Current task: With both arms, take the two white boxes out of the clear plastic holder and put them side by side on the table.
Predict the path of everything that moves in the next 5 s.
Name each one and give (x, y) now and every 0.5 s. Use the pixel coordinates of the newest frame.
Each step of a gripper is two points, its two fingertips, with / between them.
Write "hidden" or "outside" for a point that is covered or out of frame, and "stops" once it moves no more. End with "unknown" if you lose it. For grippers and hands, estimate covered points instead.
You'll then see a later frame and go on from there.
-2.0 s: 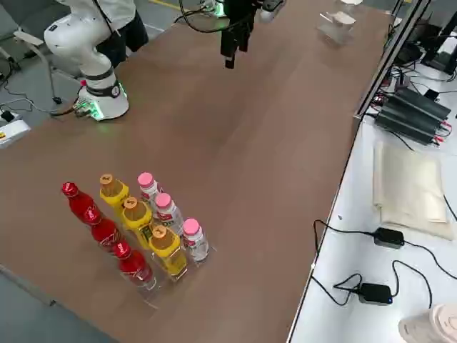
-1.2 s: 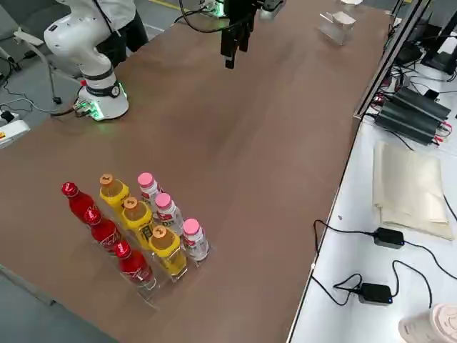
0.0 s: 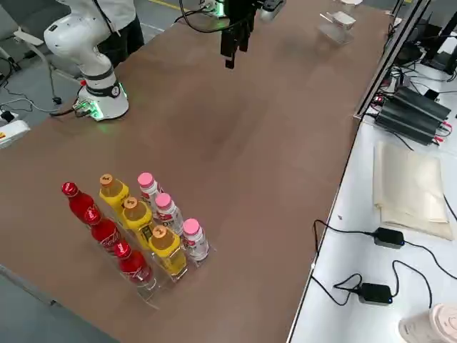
white box: (351, 1) (352, 1) (352, 1) (346, 5) (336, 11) (327, 18) (296, 36) (266, 55) (258, 65) (251, 74) (251, 74)
robot's left gripper: outside outside (332, 0)/outside outside outside (320, 9)/(320, 9) (283, 29)/(283, 29) (249, 54)/(249, 53) (239, 72)/(240, 72) (242, 72)/(246, 66) (275, 45)/(280, 35)
robot's right gripper: (231, 66)/(243, 51) (231, 66)/(243, 51) (231, 66)/(243, 51) (231, 66)/(243, 51) (231, 66)/(243, 51) (231, 66)/(243, 51) (231, 67)/(243, 51) (251, 72)/(260, 56) (264, 84)/(268, 68) (266, 92)/(269, 77) (266, 93)/(267, 78)

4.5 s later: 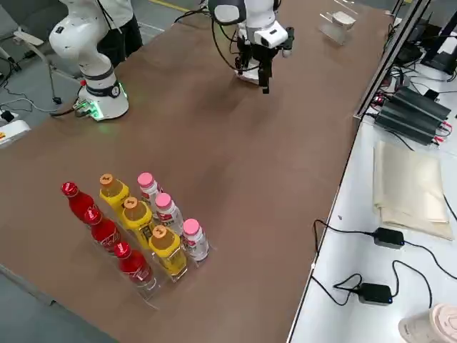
white box: (251, 74) (251, 74) (251, 74) (251, 74) (251, 74) (251, 74) (251, 74) (251, 74) (251, 75) (251, 76) (260, 81)
white box: (343, 21) (343, 21) (343, 21) (343, 21) (343, 21) (343, 21) (344, 19) (345, 16) (330, 21) (315, 26) (301, 31)
robot's left gripper: (242, 72)/(246, 66) (275, 45)/(280, 35) (313, 21)/(319, 13) (328, 11)/(338, 4) (332, 21)/(343, 15) (335, 21)/(341, 18) (337, 21)/(337, 21) (336, 16)/(336, 15) (323, 19)/(323, 19) (309, 25)/(309, 25) (296, 31)/(296, 31)
robot's right gripper: (266, 92)/(269, 77) (266, 93)/(267, 78) (258, 82)/(260, 68) (252, 75)/(255, 62) (245, 75)/(248, 64) (246, 78)/(249, 67) (247, 81)/(251, 70) (249, 83)/(252, 74) (251, 83)/(252, 80) (253, 82)/(253, 82) (260, 86)/(261, 86)

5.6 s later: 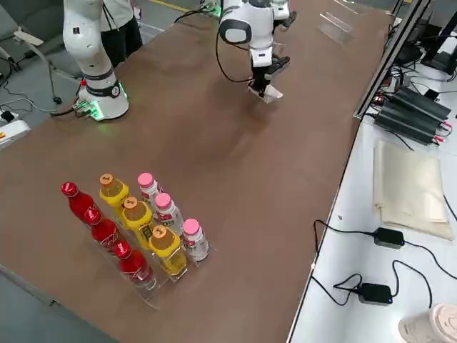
white box: (266, 92) (281, 94) (296, 95) (299, 99) (302, 102) (304, 106) (303, 109) (302, 113) (302, 116) stops
white box: (272, 48) (262, 60) (251, 73) stops
robot's left gripper: (265, 45)/(266, 45) (245, 71)/(245, 71) (246, 76)/(248, 73) (259, 67)/(263, 59) (293, 36)/(295, 29) (331, 8)/(330, 2) (335, 5)/outside outside outside outside outside
robot's right gripper: (262, 96)/(262, 96) (277, 94)/(277, 94) (285, 100)/(286, 99) (285, 104)/(285, 103) (288, 105)/(289, 105) (291, 110)/(291, 110) (290, 116)/(290, 116) (291, 114)/(291, 114) (290, 116)/(290, 116) (290, 114)/(296, 115) (290, 112)/(299, 113)

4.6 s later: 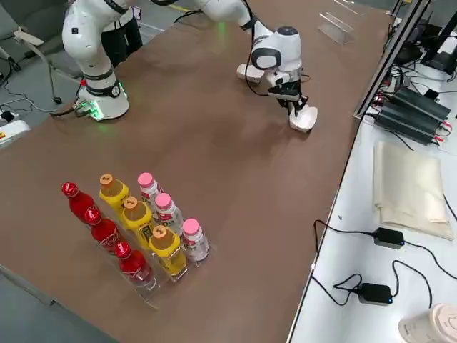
robot's right gripper: (290, 114)/(297, 115) (290, 112)/(300, 113) (286, 108)/(299, 108) (282, 90)/(298, 84) (287, 86)/(293, 75) (278, 90)/(279, 79) (263, 79)/(263, 68) (257, 81)/(258, 70) (250, 81)/(255, 72) stops

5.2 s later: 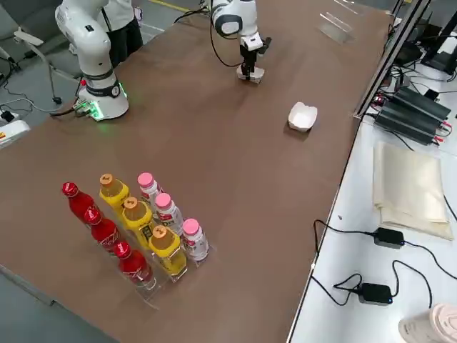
white box: (250, 74) (250, 74) (250, 74) (250, 74) (252, 78) (259, 85) (266, 92) (272, 105) (278, 120) (283, 133) (290, 140)
robot's right gripper: (248, 79)/(252, 72) (249, 80)/(252, 74) (248, 81)/(250, 77) (249, 80)/(250, 80) (250, 82)/(250, 81) (253, 74)/(253, 73) (256, 90)/(257, 90) (259, 105)/(260, 105) (266, 120)/(266, 121) (269, 136)/(270, 136) (284, 135)/(284, 135)

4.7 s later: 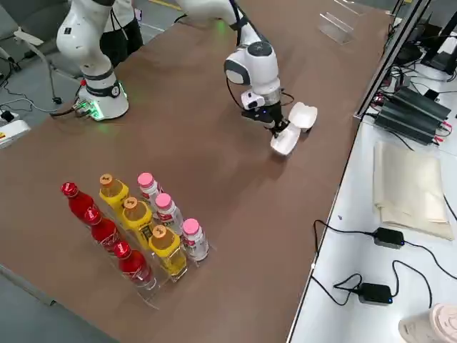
white box: (286, 139) (294, 140) (298, 141) (296, 141) (294, 140) (292, 140) (292, 141) stops
robot's right gripper: (275, 136)/(276, 136) (287, 135)/(287, 136) (289, 139)/(289, 139) (287, 138)/(287, 138) (284, 138)/(284, 138) (284, 141)/(285, 141) (284, 138)/(284, 138) (282, 139)/(282, 139) (282, 140)/(282, 140) (278, 139)/(286, 140) (274, 138)/(286, 141)

